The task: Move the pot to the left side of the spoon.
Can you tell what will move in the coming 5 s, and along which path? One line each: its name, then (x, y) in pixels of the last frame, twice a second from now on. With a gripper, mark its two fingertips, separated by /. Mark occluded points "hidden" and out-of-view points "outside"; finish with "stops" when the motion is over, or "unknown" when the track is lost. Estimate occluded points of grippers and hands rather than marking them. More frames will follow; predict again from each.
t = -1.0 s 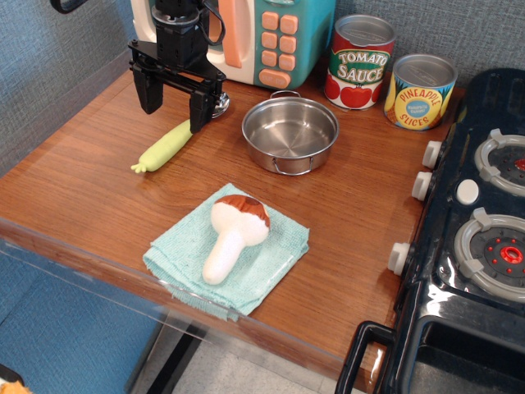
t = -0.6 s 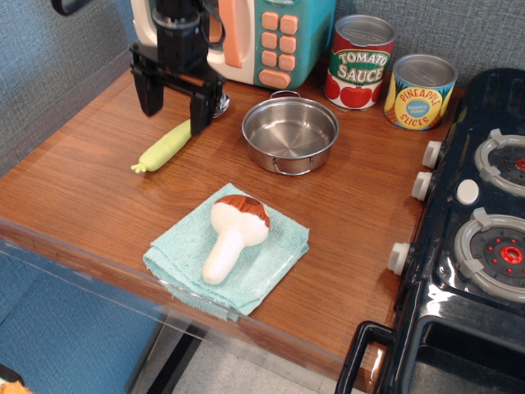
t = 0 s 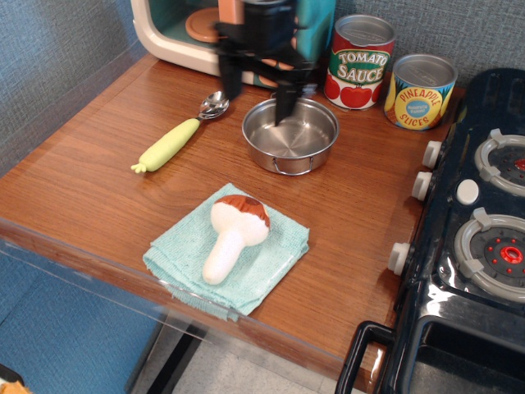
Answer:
small steel pot: (290, 134) (290, 134) (290, 134) (290, 134) (290, 134) (282, 122) (235, 90) (119, 63) (108, 98) stops
black robot gripper: (231, 98)/(280, 123) (293, 121)/(340, 148) (330, 133)/(375, 162) (310, 129)/(352, 158) (303, 138)/(336, 162) (310, 143)/(321, 152) (269, 108)/(279, 115) (155, 79)/(166, 86) (135, 111)/(146, 119) (135, 113)/(147, 121) (117, 90)/(149, 105)

